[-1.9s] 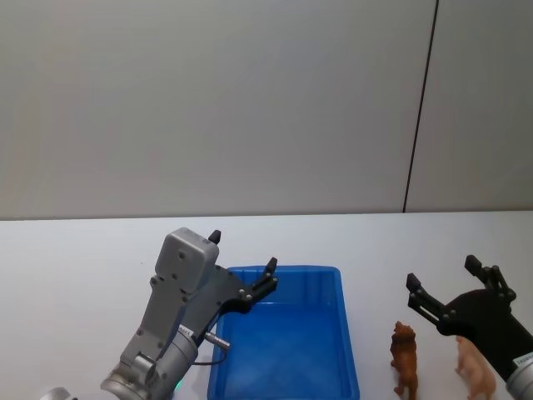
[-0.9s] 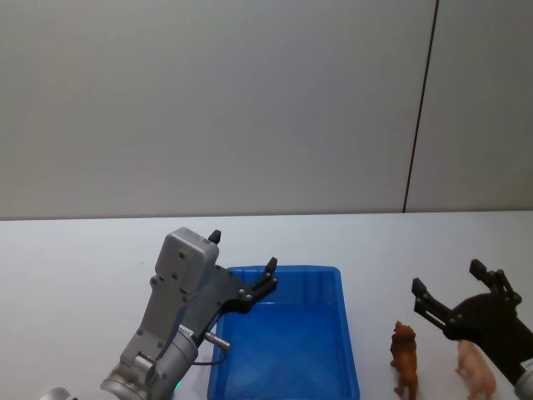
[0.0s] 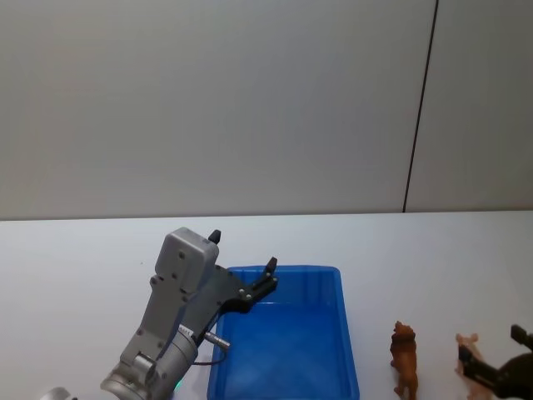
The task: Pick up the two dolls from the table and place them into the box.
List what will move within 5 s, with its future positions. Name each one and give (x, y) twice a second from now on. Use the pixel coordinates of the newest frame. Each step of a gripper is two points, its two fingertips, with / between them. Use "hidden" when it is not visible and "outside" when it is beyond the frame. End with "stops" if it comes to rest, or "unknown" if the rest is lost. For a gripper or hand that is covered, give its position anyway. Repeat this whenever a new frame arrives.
pink toy pig: (476, 368) (476, 368) (473, 364) (472, 330) (433, 285) (366, 258) (326, 331) (309, 363) stops
right gripper: (463, 350)/(516, 329) (460, 373)/(503, 357) (466, 375)/(493, 366) (468, 344)/(493, 336) (431, 302)/(454, 291) (366, 277)/(386, 263) (314, 289)/(342, 267) (307, 294)/(344, 267) (340, 301)/(383, 273) (374, 334)/(419, 309) (387, 362)/(433, 339)

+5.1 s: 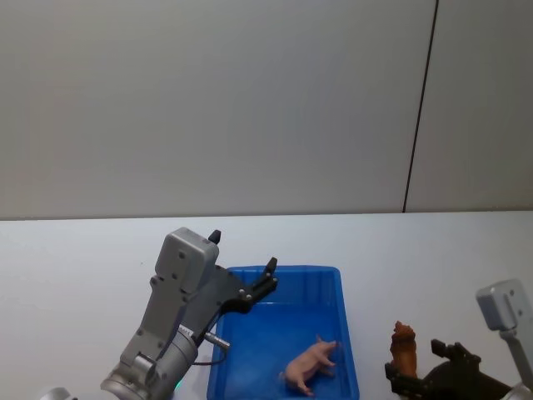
brown toy lion: (405, 359) (405, 359) (402, 351) (382, 302) (362, 254) (278, 298) (262, 331) stops
left gripper: (217, 233)/(274, 260) (217, 233)/(274, 260) (217, 233)/(274, 260) (217, 233)/(274, 260) (217, 233)/(274, 260) (217, 233)/(274, 260) (217, 233)/(274, 260) (207, 236)/(264, 263) (197, 239)/(254, 267) (142, 279)/(197, 302) (117, 333)/(172, 352)
right gripper: (389, 367)/(435, 344) (393, 376)/(426, 362) (404, 374)/(422, 362) (384, 327)/(403, 315) (365, 279)/(383, 267) (305, 288)/(334, 272) (305, 293)/(345, 269) (334, 292)/(374, 266) (362, 290)/(404, 263) (367, 289)/(410, 262) (369, 289)/(411, 262)

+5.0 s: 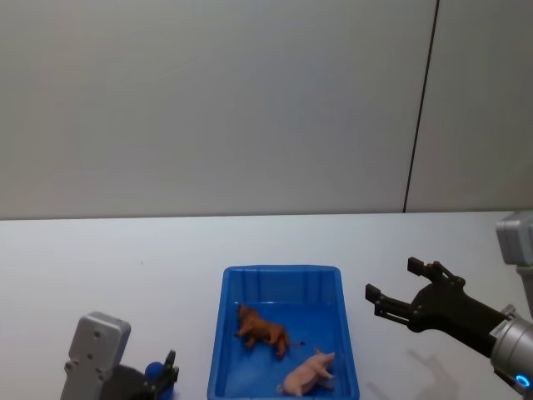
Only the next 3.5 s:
blue toy figure: (156, 385) (156, 385) (156, 385) (155, 378) (154, 366) (169, 323) (213, 297) (247, 302)
left gripper: (117, 333)/(172, 352) (126, 365)/(180, 384) (135, 374)/(180, 388) (139, 368)/(177, 380) (139, 357)/(172, 368) (155, 315)/(186, 325) (202, 275)/(237, 291) (239, 258)/(281, 283)

